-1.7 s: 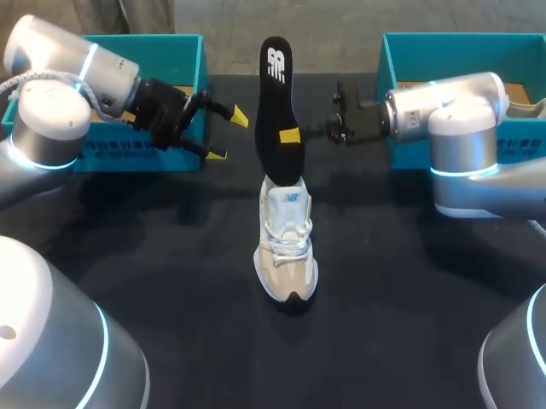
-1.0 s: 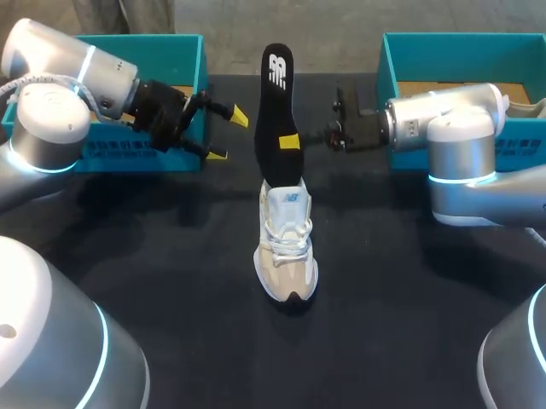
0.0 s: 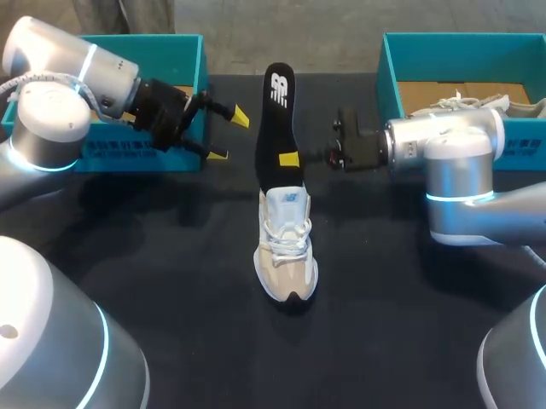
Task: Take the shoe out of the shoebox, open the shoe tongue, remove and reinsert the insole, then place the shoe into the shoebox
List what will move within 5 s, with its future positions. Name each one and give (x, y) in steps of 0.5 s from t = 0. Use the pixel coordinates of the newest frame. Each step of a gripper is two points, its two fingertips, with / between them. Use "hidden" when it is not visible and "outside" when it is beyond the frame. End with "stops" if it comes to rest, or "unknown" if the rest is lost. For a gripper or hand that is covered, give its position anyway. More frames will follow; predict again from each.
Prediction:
black insole with white logo: (280, 140) (280, 149) (280, 159) (280, 162) (282, 163) (283, 164) (282, 166) (282, 175) (284, 181) (283, 179) (282, 189)
robot's right gripper: (280, 160)/(280, 159) (281, 171)/(281, 170) (281, 181)/(282, 180) (282, 185)/(282, 185) (283, 178)/(284, 176) (280, 170)/(281, 168) (277, 172)/(278, 171) (278, 183)/(278, 182) (276, 184)/(277, 183) (277, 171)/(277, 171) (275, 182)/(275, 182)

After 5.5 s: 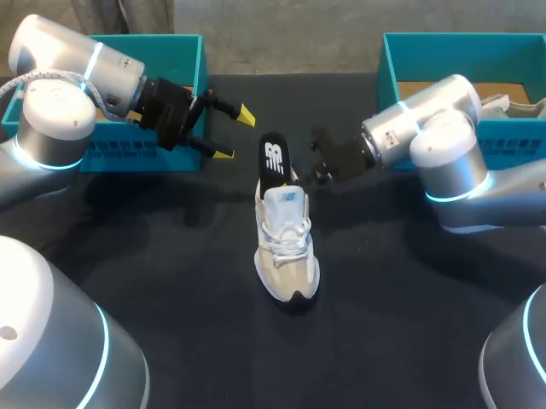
black insole with white logo: (282, 203) (284, 203) (283, 204) (284, 215) (284, 219) (284, 221) (284, 230) stops
robot's right gripper: (272, 197)/(273, 197) (274, 180)/(275, 178) (275, 178)/(275, 178) (274, 194)/(274, 194) (274, 187)/(276, 186) (275, 178)/(275, 177) (274, 190)/(274, 190) (272, 197)/(273, 196) (269, 182)/(271, 180) (274, 178)/(276, 176) (283, 179)/(286, 177)

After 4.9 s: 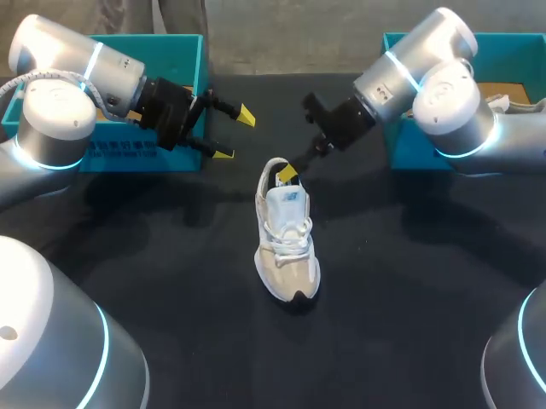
robot's left gripper: (253, 123)/(233, 152) (253, 123)/(233, 152) (253, 123)/(233, 152) (253, 123)/(233, 152) (253, 123)/(233, 152) (253, 123)/(233, 152) (252, 122)/(233, 151) (224, 103)/(203, 132) (198, 85)/(178, 115) (174, 67)/(155, 99) (155, 58)/(135, 91)
robot's right gripper: (281, 180)/(284, 177) (285, 180)/(287, 179) (276, 176)/(277, 175) (273, 165)/(276, 161) (271, 149)/(276, 147) (287, 142)/(287, 142) (289, 143)/(289, 143) (286, 156)/(286, 156) (283, 177)/(283, 177) (279, 194)/(279, 194) (277, 206)/(277, 206)

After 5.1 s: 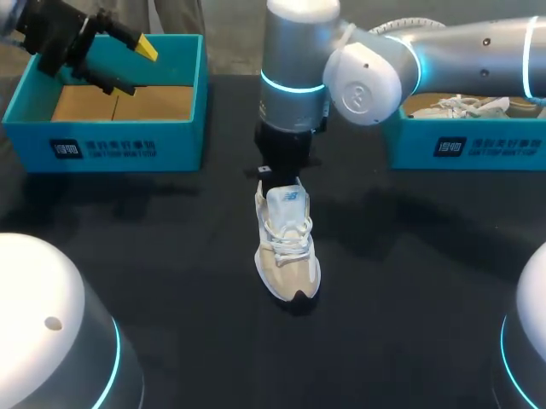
robot's right gripper: (278, 208)/(278, 208) (280, 214)/(280, 214) (277, 202)/(277, 202) (279, 204)/(279, 204) (276, 195)/(276, 195) (277, 196)/(277, 196) (273, 198)/(273, 198) (276, 205)/(276, 205) (271, 210)/(278, 209) (257, 214)/(295, 208) (260, 209)/(303, 202)

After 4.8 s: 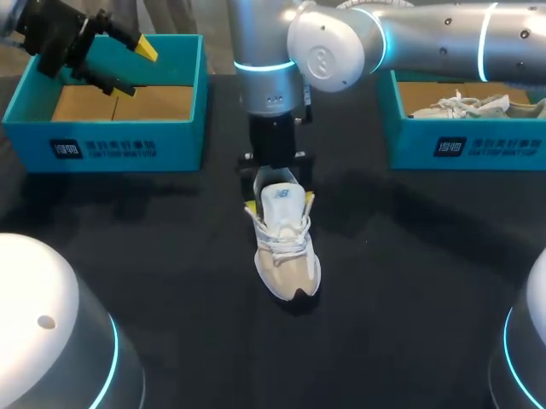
robot's right gripper: (257, 213)/(300, 206) (264, 201)/(308, 194) (265, 195)/(309, 188) (275, 204)/(290, 201) (281, 211)/(297, 209) (280, 206)/(297, 204) (275, 209)/(293, 206) (254, 186)/(282, 177) (248, 177)/(276, 149) (249, 175)/(274, 143) (278, 176)/(282, 139)

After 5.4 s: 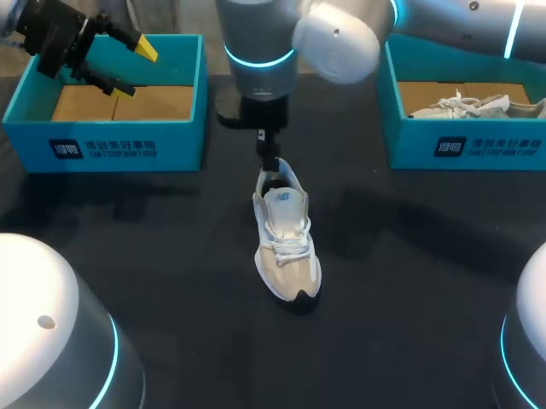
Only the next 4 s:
white and beige sneaker: (285, 233) (285, 233) (285, 233) (285, 233) (285, 233) (284, 227) (283, 215) (288, 170) (296, 130)
black insole with white logo: (286, 241) (286, 241) (286, 241) (286, 241) (286, 241) (285, 236) (283, 223) hidden hidden
robot's right gripper: (274, 170)/(276, 134) (275, 167)/(275, 148) (278, 174)/(278, 151) (280, 181)/(282, 155) (279, 186)/(281, 164) (279, 180)/(280, 174) (278, 162)/(279, 156) (286, 116)/(287, 109) (296, 66)/(297, 59)

